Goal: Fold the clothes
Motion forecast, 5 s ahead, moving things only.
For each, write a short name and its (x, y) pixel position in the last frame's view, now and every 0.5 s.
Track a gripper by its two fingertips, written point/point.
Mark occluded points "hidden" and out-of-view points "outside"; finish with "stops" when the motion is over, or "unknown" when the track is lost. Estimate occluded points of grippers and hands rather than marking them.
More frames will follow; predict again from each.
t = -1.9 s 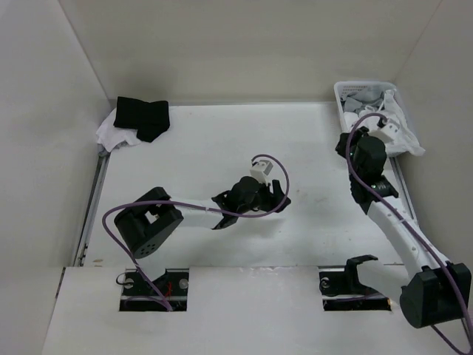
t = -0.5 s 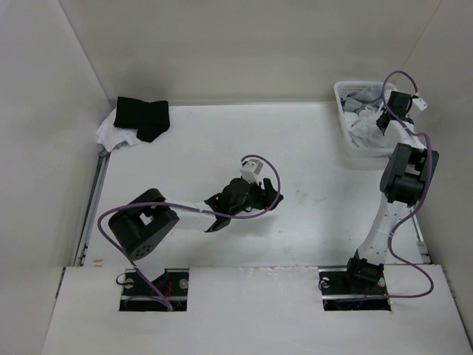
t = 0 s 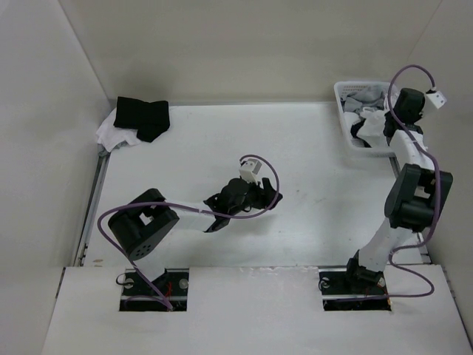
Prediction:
white tank top: (383, 127) (361, 111) (282, 175) (250, 201) (250, 201) (250, 201) (248, 198) (246, 190) (243, 182) (234, 173) (235, 156)
robot's left gripper: (269, 192)/(282, 195) (256, 187)/(269, 189) (202, 158)/(213, 153) (210, 178)/(223, 172) (203, 189)/(213, 185) (198, 203)/(208, 199) (203, 199)/(208, 197) (204, 196)/(206, 195) (201, 187)/(203, 186) (150, 125)/(152, 124) (171, 119)/(173, 118)
robot's right gripper: (399, 115)/(399, 115) (379, 77)/(379, 77) (267, 157)/(271, 158) (283, 178)/(287, 180) (282, 203)/(286, 204) (284, 225)/(290, 227) (282, 241)/(289, 243) (279, 246)/(283, 248) (283, 224)/(283, 224) (334, 150)/(334, 150) (298, 114)/(298, 114)

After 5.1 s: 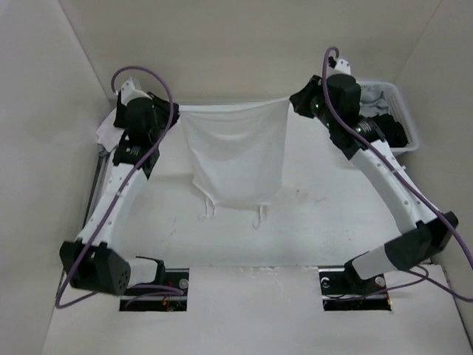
white tank top: (236, 153) (244, 131) (242, 174) (240, 192) (240, 176) (240, 171) (240, 166) (240, 164) (238, 164) (237, 165) (235, 187)
robot's left gripper: (174, 105)/(176, 103) (181, 95)/(183, 93) (186, 204)/(188, 203) (183, 203)/(185, 201) (196, 149)/(198, 147) (195, 142)/(201, 135) (188, 179)/(193, 173) (192, 178)/(196, 174) (192, 178)/(194, 176) (191, 177)/(192, 176) (186, 162)/(187, 160)
robot's right gripper: (292, 95)/(292, 95) (309, 97)/(309, 97) (288, 218)/(288, 218) (285, 230)/(285, 230) (290, 169)/(290, 169) (283, 148)/(288, 151) (283, 181)/(284, 181) (281, 192)/(288, 195) (279, 193)/(286, 197) (276, 191)/(277, 191) (284, 181)/(284, 181)

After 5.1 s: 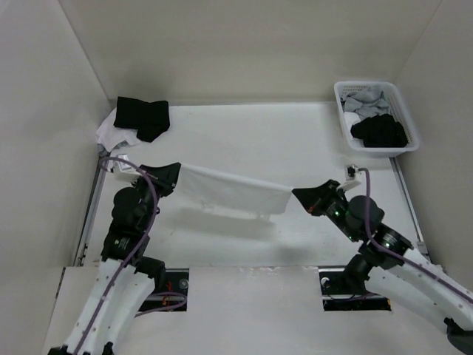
white tank top: (234, 191) (236, 221) (239, 193) (239, 184) (234, 194) (233, 204) (233, 205) stops
robot's left gripper: (178, 164)/(179, 163) (183, 189)/(184, 188) (197, 167)/(198, 166) (198, 157)/(200, 155) (186, 179)/(188, 178) (177, 203)/(180, 200) (201, 191)/(205, 189) (192, 204)/(196, 201) (193, 194)/(197, 191) (212, 196)/(217, 193) (212, 191)/(216, 188)
robot's right gripper: (293, 188)/(293, 188) (289, 208)/(289, 208) (289, 177)/(289, 177) (285, 167)/(285, 167) (278, 197)/(278, 197) (275, 222)/(278, 223) (273, 204)/(273, 204) (272, 203)/(272, 203) (275, 191)/(283, 194) (278, 209)/(289, 214) (276, 206)/(276, 206)

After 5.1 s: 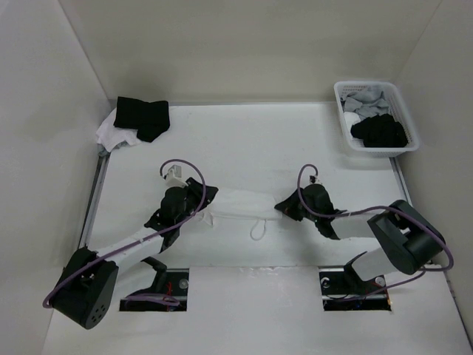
white tank top: (236, 205) (254, 205) stops
robot's left gripper: (212, 191)/(216, 188) (217, 192)/(222, 189) (214, 187)/(218, 185) (203, 185)/(207, 182) (235, 188)/(241, 187) (231, 179)/(239, 178) (235, 180)/(239, 178) (232, 184)/(234, 183) (233, 184)/(239, 181) (234, 185)/(235, 184) (227, 188)/(233, 185)
robot's right gripper: (276, 206)/(276, 206) (297, 201)/(297, 201) (263, 186)/(263, 186) (222, 194)/(233, 195) (259, 191)/(260, 192) (274, 198)/(280, 200) (275, 196)/(277, 197) (277, 196)/(277, 196) (277, 196)/(277, 196) (278, 194)/(278, 194) (277, 190)/(283, 194)

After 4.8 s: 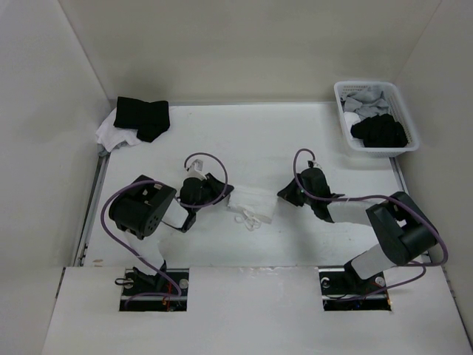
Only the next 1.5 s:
robot's left gripper: (230, 187)/(232, 186) (219, 186)/(225, 182) (210, 175)/(223, 171) (196, 190)/(210, 184)
robot's right gripper: (279, 193)/(279, 193) (279, 179)/(289, 185) (298, 172)/(317, 180) (306, 178)/(325, 188)

